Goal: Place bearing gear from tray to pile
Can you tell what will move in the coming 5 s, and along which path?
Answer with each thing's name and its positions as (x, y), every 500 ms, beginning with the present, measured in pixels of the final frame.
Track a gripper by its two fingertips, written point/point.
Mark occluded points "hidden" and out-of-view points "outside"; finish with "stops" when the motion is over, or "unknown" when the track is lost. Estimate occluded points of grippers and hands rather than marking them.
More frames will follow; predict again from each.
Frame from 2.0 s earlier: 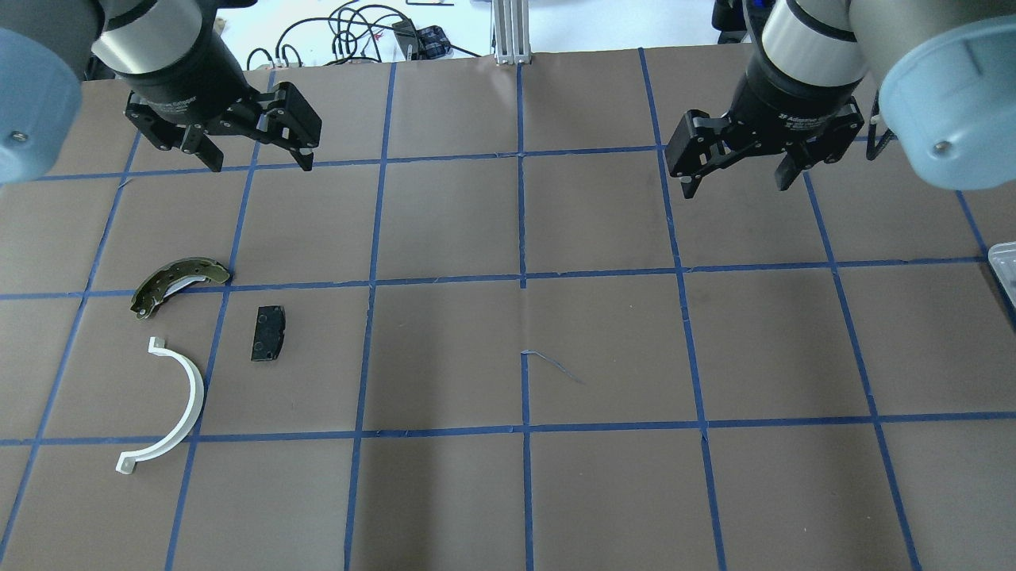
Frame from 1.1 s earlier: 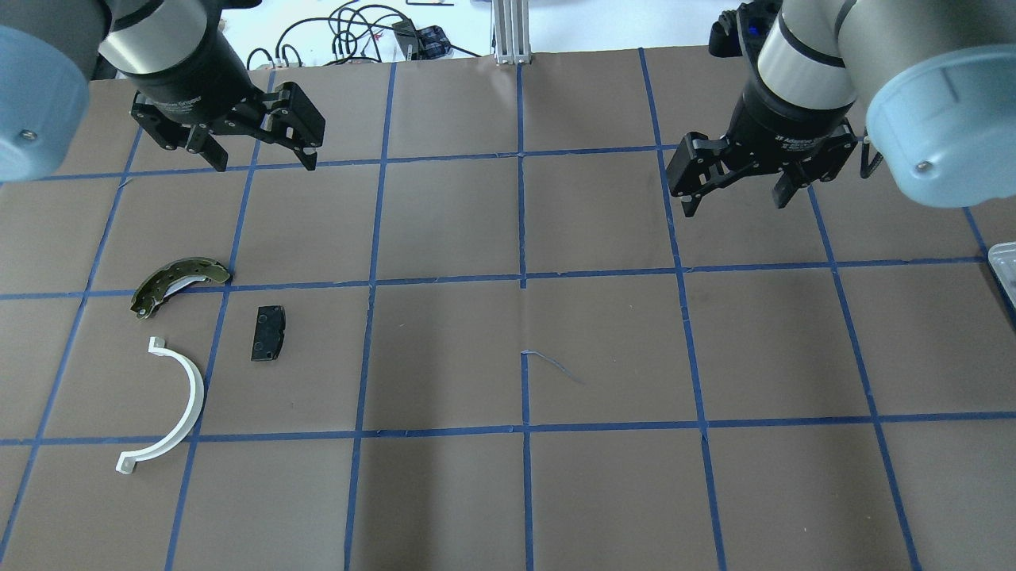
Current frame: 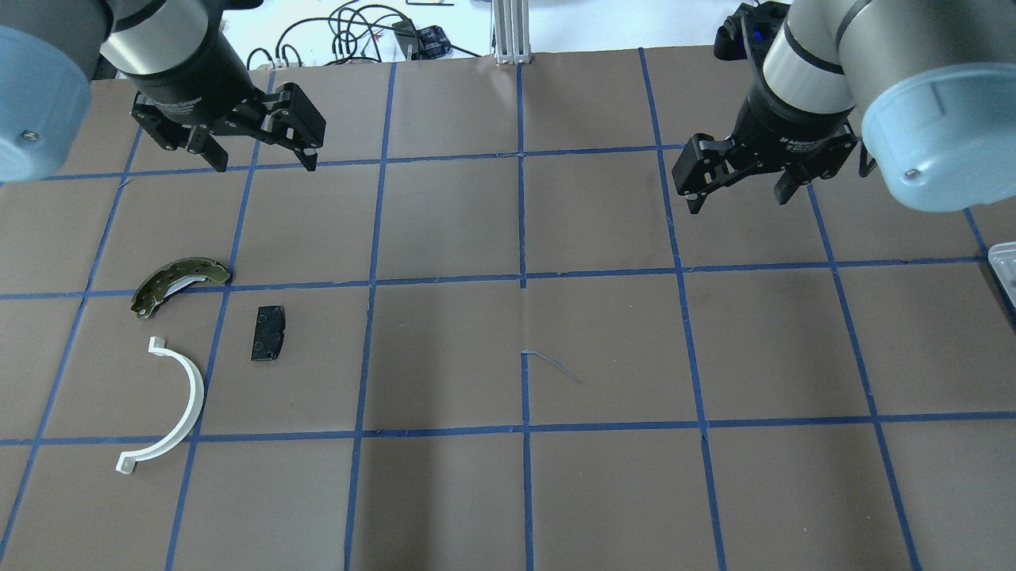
robot's right gripper: (695, 206)/(776, 198) (699, 216)/(780, 207) (748, 206)/(829, 200) (879, 197)/(962, 190) outside outside outside outside outside outside outside

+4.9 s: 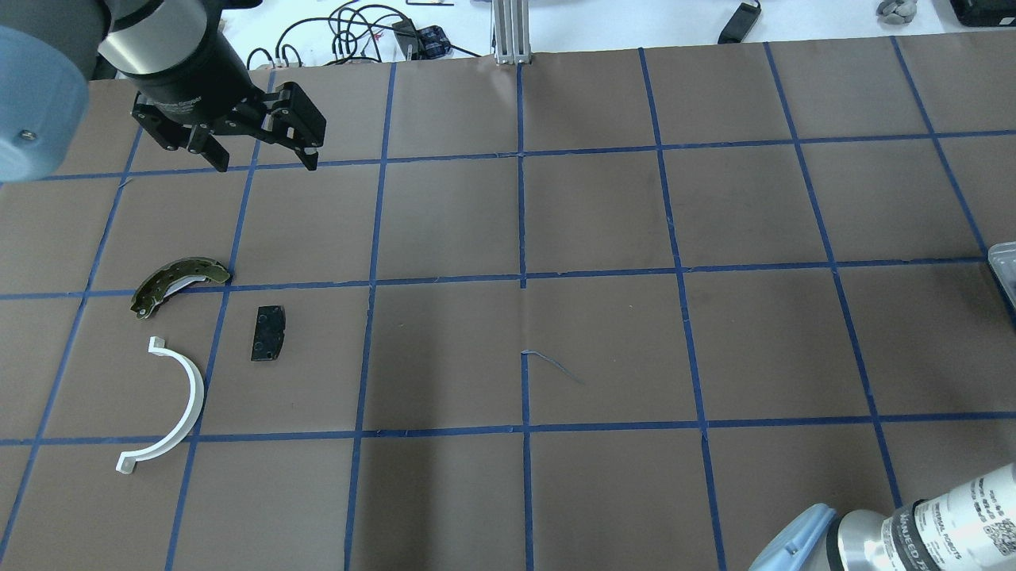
robot's left gripper: (230, 165)/(311, 163) (230, 165)/(311, 163) (230, 165)/(311, 163) (230, 165)/(311, 163) (229, 165)/(311, 163) (228, 165)/(310, 163) (228, 165)/(309, 163) (229, 165)/(310, 163) (229, 165)/(310, 163) (231, 166)/(312, 165) (281, 188)/(358, 184)
robot's right gripper: outside outside outside outside (995, 281)/(1012, 279) (817, 290)/(834, 290) (651, 312)/(667, 314) (535, 326)/(549, 329) (491, 330)/(506, 334) (498, 308)/(547, 320) (615, 265)/(681, 268)

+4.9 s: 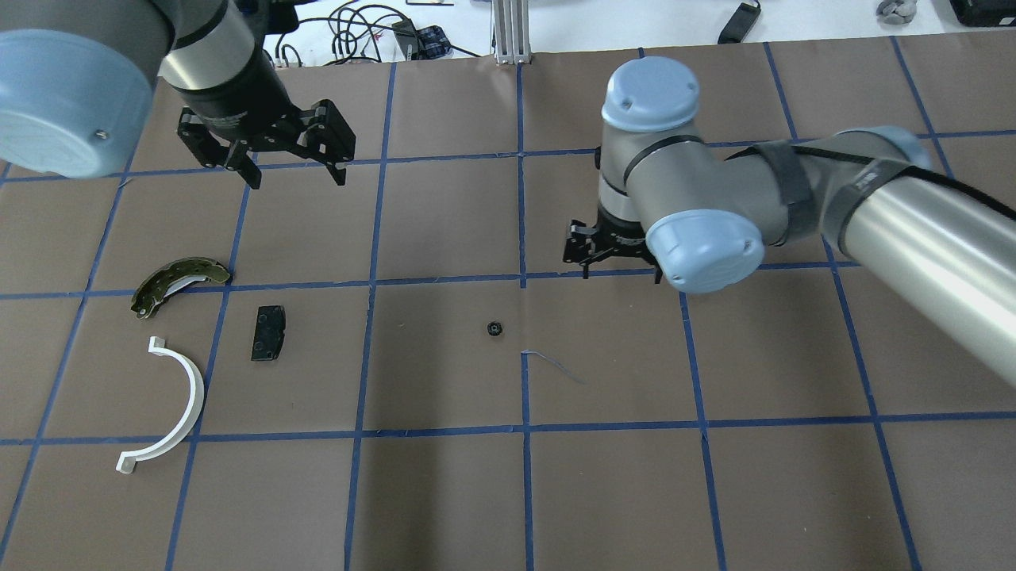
small black bearing gear: (495, 328) (495, 328) (495, 328) (495, 328) (495, 328) (495, 328) (495, 328) (494, 328) (478, 326) (407, 338) (322, 353)
robot's left gripper: (262, 182)/(339, 178) (374, 230)/(444, 225) (433, 300)/(494, 297) (451, 324)/(509, 323) (462, 328)/(516, 328) (468, 333)/(515, 333) (475, 335)/(509, 335) (486, 332)/(500, 332) (475, 326)/(489, 326) (413, 335)/(428, 336) (317, 354)/(332, 355)
robot's right gripper: (584, 274)/(649, 280) (723, 237)/(794, 237) (855, 233)/(929, 232) (957, 244)/outside outside outside outside outside outside outside outside

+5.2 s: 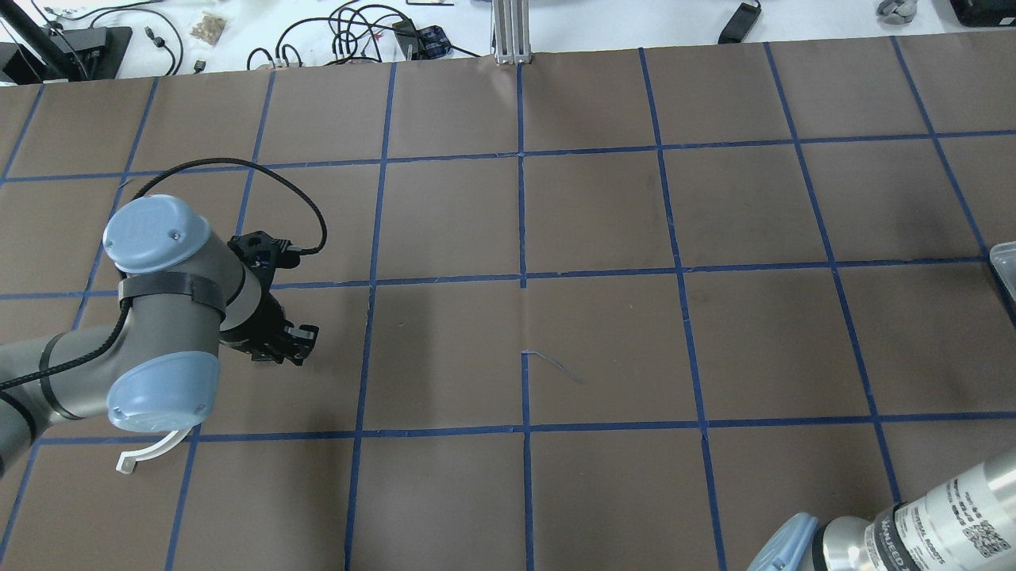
small black bearing gear: (289, 358) (238, 371) hidden hidden hidden (224, 376) hidden hidden hidden hidden hidden
robot's left gripper: (285, 359)/(300, 360) (222, 374)/(236, 376) (207, 376)/(221, 379) (214, 380)/(227, 381) (195, 374)/(242, 381) (218, 358)/(274, 364) (262, 358)/(321, 358) (275, 357)/(334, 354) (316, 356)/(376, 350) (391, 359)/(451, 350) (461, 356)/(520, 348)
robot's right gripper: outside outside outside (861, 276)/(879, 279) (692, 296)/(709, 300) (558, 307)/(574, 311) (494, 324)/(509, 325) (490, 323)/(519, 322) (546, 264)/(607, 255) (628, 206)/(697, 198) (658, 181)/(738, 172)

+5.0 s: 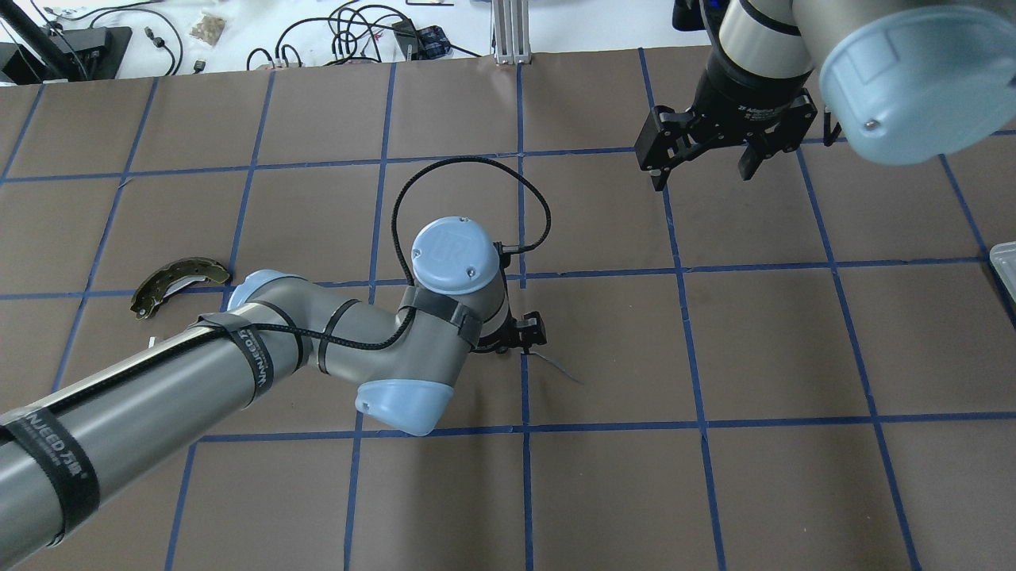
small black bearing gear: (502, 346) (502, 346) (501, 345) (491, 339) (482, 334) (462, 328) (352, 319) (254, 314) (227, 321) (229, 329) (223, 335)
robot's left gripper: (464, 356)/(522, 348) (471, 351)/(528, 346) (474, 340)/(529, 336) (487, 342)/(512, 340) (492, 341)/(506, 340) (459, 323)/(474, 322) (345, 307)/(360, 308) (238, 307)/(253, 309) (223, 315)/(236, 317) (226, 323)/(239, 325) (217, 331)/(230, 332)
robot's right gripper: (659, 183)/(739, 173) (673, 189)/(759, 178) (689, 201)/(778, 188) (701, 198)/(792, 182) (702, 197)/(794, 181) stops

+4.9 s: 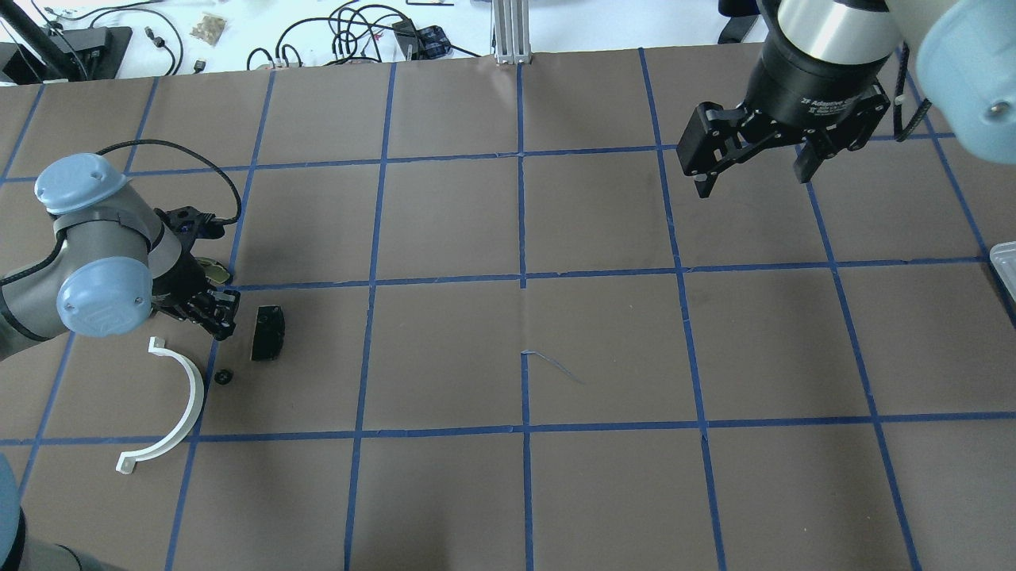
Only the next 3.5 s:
robot's left gripper: (218, 329)/(231, 330) (216, 333)/(230, 333) (191, 317)/(238, 320) (182, 281)/(243, 284) (176, 233)/(250, 238) (203, 220)/(286, 218) (234, 196)/(316, 189) (236, 200)/(318, 194)

